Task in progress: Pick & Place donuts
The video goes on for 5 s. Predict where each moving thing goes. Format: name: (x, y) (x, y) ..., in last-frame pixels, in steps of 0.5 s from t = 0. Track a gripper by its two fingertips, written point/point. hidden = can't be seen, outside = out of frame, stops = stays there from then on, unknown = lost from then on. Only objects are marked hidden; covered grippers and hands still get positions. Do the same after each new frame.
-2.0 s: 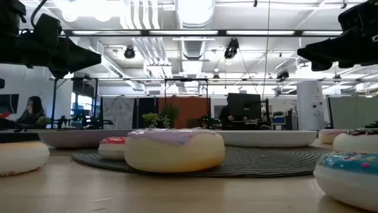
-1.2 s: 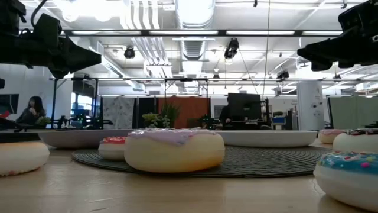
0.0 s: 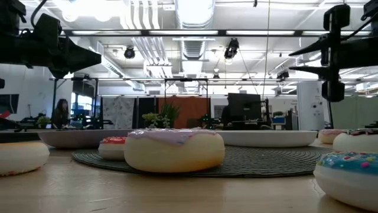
pink frosted donut: (335, 137) (335, 137) (335, 137) (335, 137) (335, 137) (323, 129) (296, 112) (286, 117) (289, 129) (284, 133) (284, 133)
robot's right gripper: (287, 57)/(288, 67) (280, 54)/(281, 63) (307, 86)/(315, 89) (335, 115)/(349, 113) (347, 134)/(352, 130) (331, 141)/(338, 139) (304, 115)/(305, 115) (287, 123)/(287, 123) (288, 130)/(290, 128) (285, 120)/(283, 117) (307, 81)/(287, 85)

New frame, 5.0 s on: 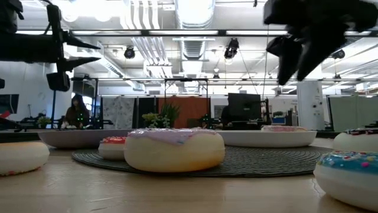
chocolate frosted donut: (366, 144) (366, 144) (366, 144) (366, 143) (361, 130) (277, 119) (242, 119) (242, 127) (241, 133) stops
robot's left gripper: (99, 59)/(99, 53) (100, 72)/(100, 66) (98, 75)/(98, 69) (98, 76)/(98, 70) (98, 76)/(99, 70) (98, 76)/(99, 70) (98, 76)/(99, 70) (100, 69)/(99, 62) (100, 75)/(100, 69) (96, 81)/(96, 74) (95, 82)/(95, 76)
robot's right gripper: (301, 81)/(283, 85) (349, 93)/(310, 100) (375, 107)/(329, 113) outside/(359, 145) outside/(373, 133) (247, 98)/(247, 98) (240, 122)/(243, 120) (240, 105)/(239, 103) (250, 87)/(231, 92) (170, 105)/(172, 113) (168, 137)/(170, 139)

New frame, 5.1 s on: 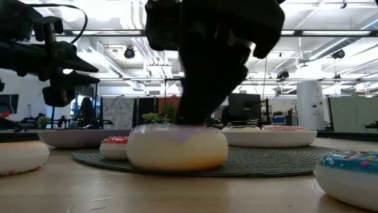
lavender frosted donut: (177, 148) (238, 110) (268, 97) (259, 113) (252, 125) stops
small pink-red donut: hidden hidden hidden hidden hidden hidden hidden hidden hidden (4, 114) (80, 125)
robot's left gripper: (95, 82)/(95, 76) (95, 82)/(95, 76) (97, 83)/(97, 77) (97, 83)/(97, 77) (93, 75)/(93, 68) (29, 67)/(28, 65) outside outside outside (7, 108)/(7, 108) (85, 121)/(85, 121)
robot's right gripper: (179, 142)/(180, 142) (232, 91)/(232, 91) (260, 111)/(263, 112) (252, 109)/(261, 110) (213, 78)/(213, 83) (227, 96)/(226, 97) (242, 85)/(239, 84) (247, 74)/(247, 74) (249, 78)/(248, 77) (245, 74)/(246, 73) (241, 71)/(243, 71)

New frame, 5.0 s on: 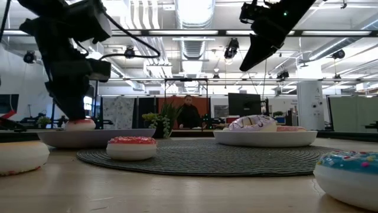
small yellow donut: hidden hidden hidden hidden hidden hidden hidden (105, 18) (124, 32) (135, 32) (138, 33)
robot's left gripper: (85, 121)/(85, 121) (71, 108)/(72, 105) outside outside outside outside outside (116, 13)/(116, 13) (126, 16)/(126, 16) (135, 18)/(135, 18) (134, 15)/(134, 15)
robot's right gripper: (241, 71)/(243, 71) (240, 71)/(241, 71) (238, 73)/(239, 73) (241, 77)/(241, 76) (244, 80)/(243, 78) (244, 81)/(243, 79) (233, 69)/(230, 74) (191, 20)/(183, 30) (156, 25)/(146, 28) (146, 21)/(137, 22) (146, 31)/(139, 30)

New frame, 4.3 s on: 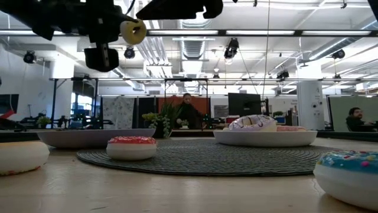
small yellow donut: (133, 31) (136, 32) (139, 33) (144, 41) (146, 79) (113, 113) (107, 130) hidden hidden hidden hidden
robot's left gripper: (133, 20)/(133, 20) (134, 17)/(134, 17) (137, 18)/(137, 18) (141, 27)/(140, 15) (108, 37)/(109, 26) (89, 20)/(91, 10) (88, 13)/(89, 3) (86, 16)/(87, 6) (75, 34)/(76, 25) (67, 50)/(64, 39) (62, 55)/(60, 42)
robot's right gripper: (147, 17)/(138, 18) (145, 29)/(138, 28) (145, 32)/(139, 31) (146, 38)/(146, 38) (151, 88)/(151, 89) (112, 110)/(112, 110) (110, 129)/(114, 132) (113, 119)/(121, 122) (148, 90)/(149, 94) (251, 87)/(250, 98) (334, 100)/(326, 116)

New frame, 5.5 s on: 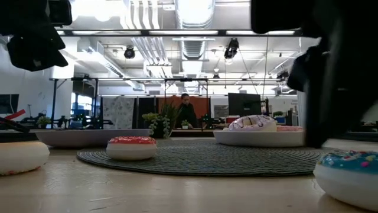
blue sprinkled donut: (358, 180) (366, 169) (295, 118) (229, 120) (164, 122) (126, 125) (131, 127) (128, 126) (125, 124) (127, 126) (125, 131)
robot's left gripper: (63, 55)/(61, 42) (65, 56)/(63, 43) (65, 56)/(63, 43) (58, 9)/outside outside outside (69, 66)/(70, 56) (92, 93)/(93, 86) (113, 100)/(113, 100) (121, 121)/(121, 121) (113, 100)/(113, 100)
robot's right gripper: (348, 136)/(323, 147) outside/(355, 179) (282, 123)/(282, 124) (155, 95)/(156, 96) (124, 122)/(124, 122) (131, 128)/(135, 128) (130, 129)/(136, 127) (128, 127)/(136, 127) (125, 126)/(134, 127) (128, 117)/(137, 120) (145, 103)/(150, 106)

